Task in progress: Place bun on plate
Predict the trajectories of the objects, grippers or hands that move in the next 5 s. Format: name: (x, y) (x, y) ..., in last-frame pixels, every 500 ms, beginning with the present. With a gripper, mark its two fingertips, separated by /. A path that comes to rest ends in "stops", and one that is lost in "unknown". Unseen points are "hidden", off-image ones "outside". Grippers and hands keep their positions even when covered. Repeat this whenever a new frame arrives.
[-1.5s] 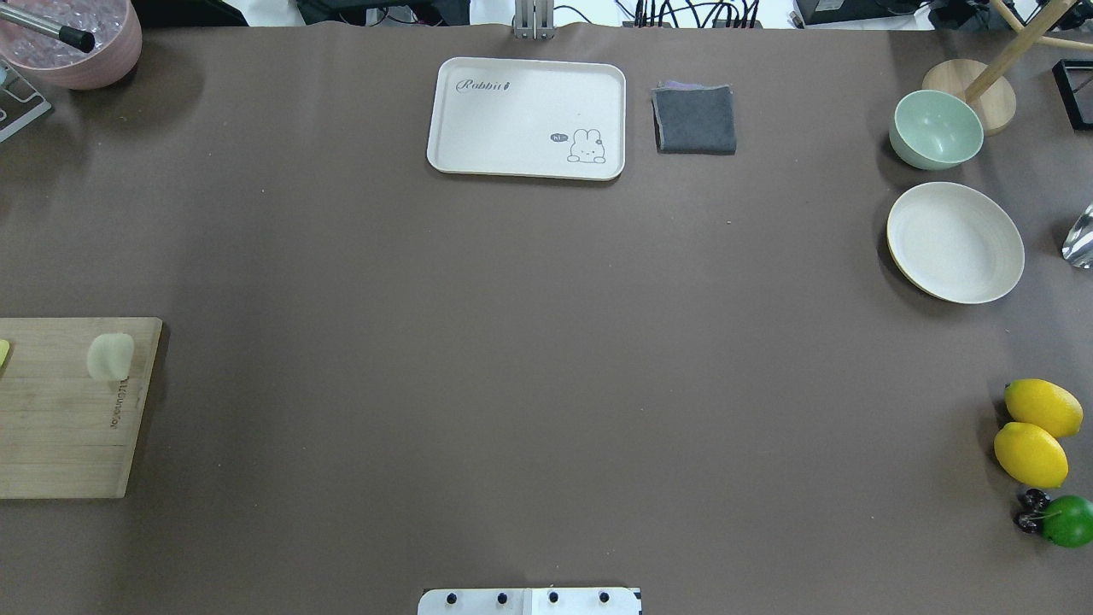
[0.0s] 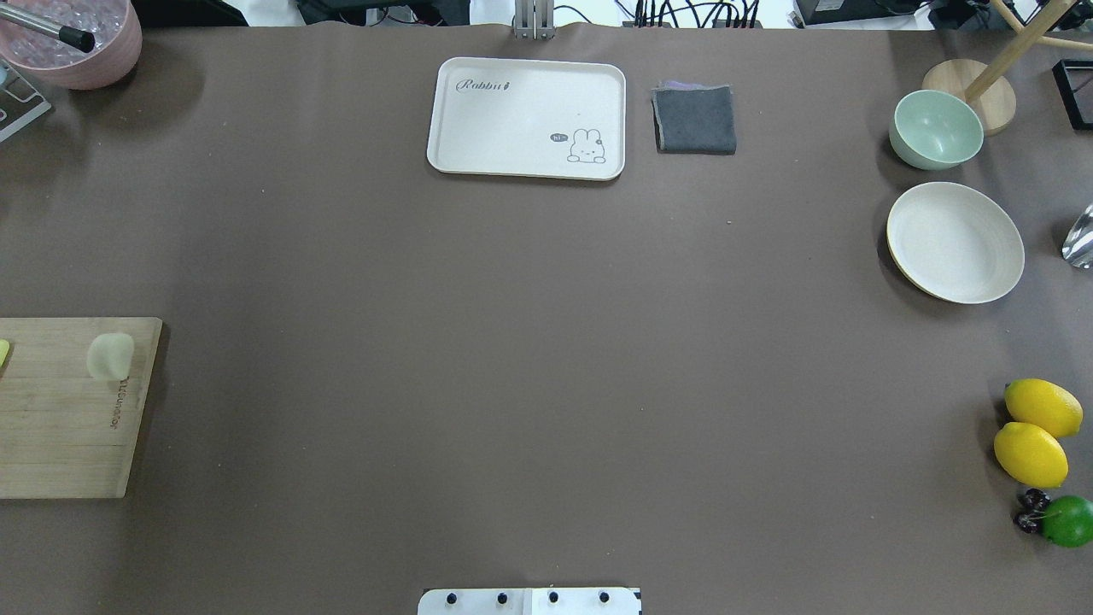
robot's right gripper: outside outside outside outside outside outside (1088, 222)/outside (1045, 244)/outside (1009, 251)/(1060, 244) (996, 264)/(1047, 256) (1000, 275)/(1051, 268)

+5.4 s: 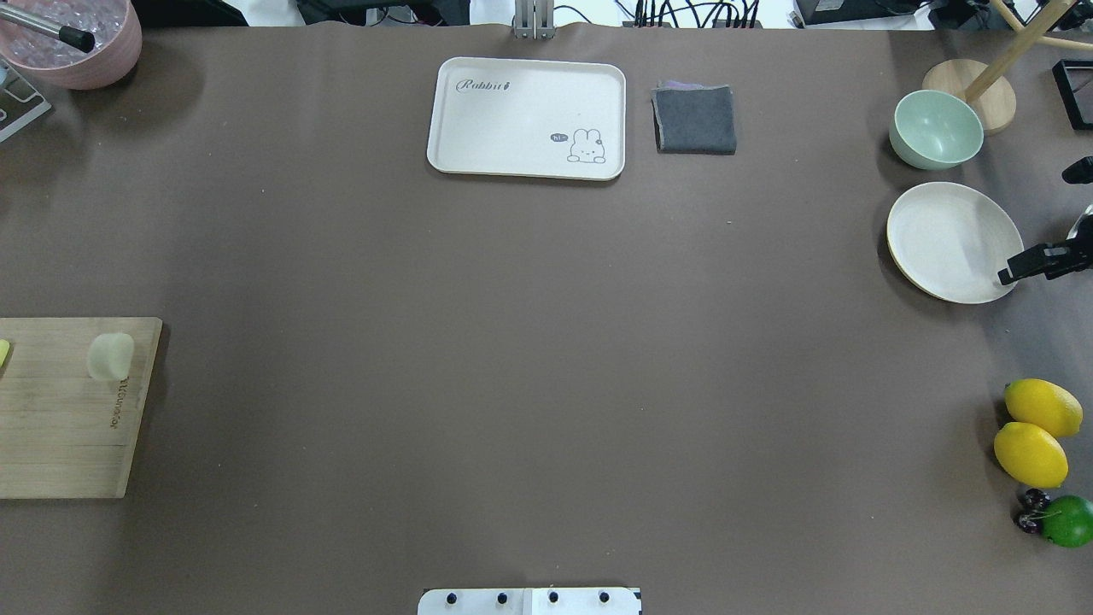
round cream plate: (955, 243) (967, 273) (942, 265) (885, 224) (718, 242) (602, 263) (564, 290) (526, 317) stops
robot's left gripper: outside outside outside outside outside outside (7, 244)/(68, 238) (46, 265)/(107, 259) (56, 273)/(117, 269) (57, 303)/(121, 303) (64, 338)/(127, 342)
robot's right gripper: (1003, 278)/(1047, 273) (1015, 275)/(1021, 274) (1006, 262)/(1010, 262) (946, 222)/(948, 223) (763, 235)/(765, 236) (657, 273)/(660, 273) (599, 313)/(601, 314) (592, 319)/(595, 319) (584, 313)/(606, 317) (592, 259)/(650, 275) (619, 217)/(681, 239)

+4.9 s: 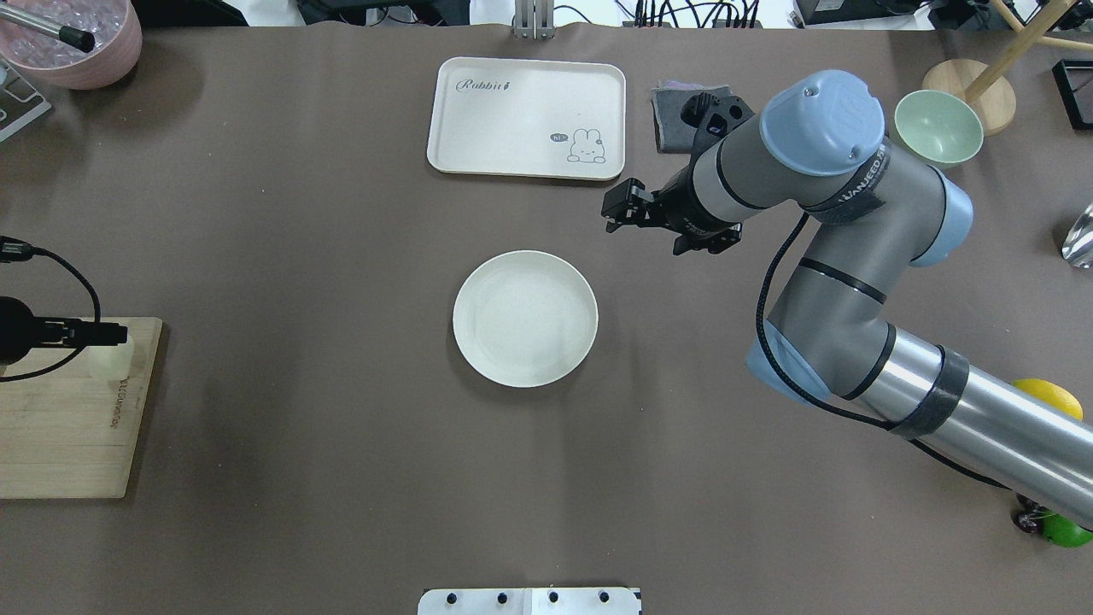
pale steamed bun: (111, 355) (111, 355) (111, 355) (111, 355) (110, 351) (110, 328) (173, 271) (301, 236) (406, 263) (498, 321) (520, 343)
robot's left gripper: (59, 332)/(123, 335) (74, 346)/(129, 349) (82, 353)/(130, 356) (90, 354)/(125, 357) (98, 350)/(119, 352) (91, 323)/(112, 325) (145, 274)/(164, 276) (294, 225)/(315, 224) (428, 276)/(450, 275) (496, 327)/(517, 327) (513, 344)/(534, 344)
robot's right gripper: (612, 225)/(673, 246) (638, 202)/(699, 224) (645, 198)/(706, 220) (647, 196)/(709, 218) (648, 192)/(709, 214) (665, 176)/(729, 201) (792, 150)/(860, 177) (1035, 180)/outside outside outside outside

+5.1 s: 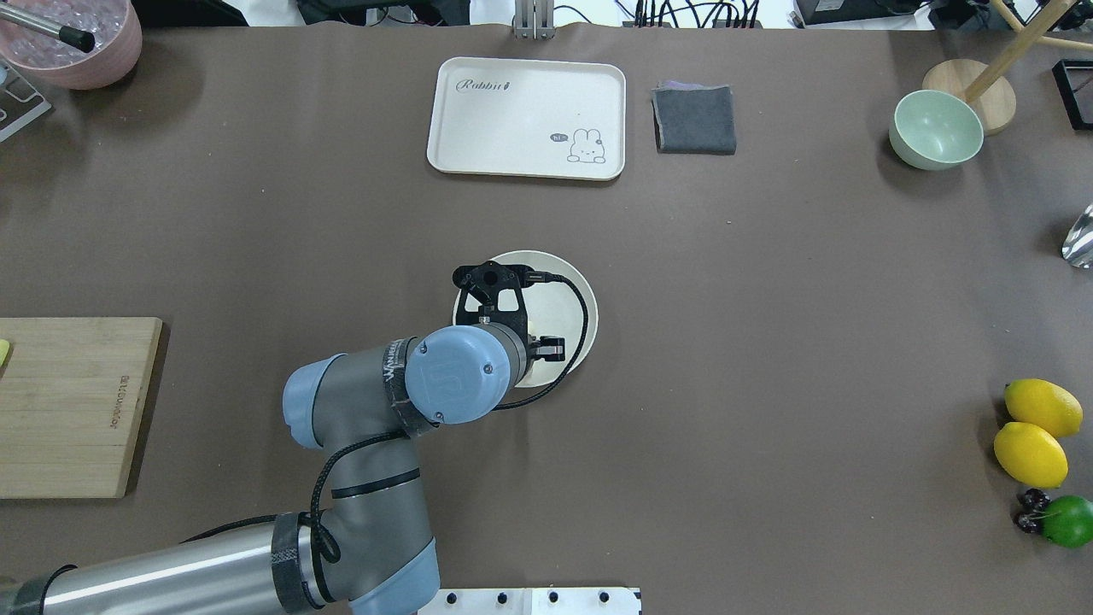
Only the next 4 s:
robot's left gripper: (512, 343)/(534, 344) (494, 338)/(548, 338) (404, 226)/(470, 234) (250, 122)/(318, 135) (69, 114)/(144, 124) outside outside outside outside

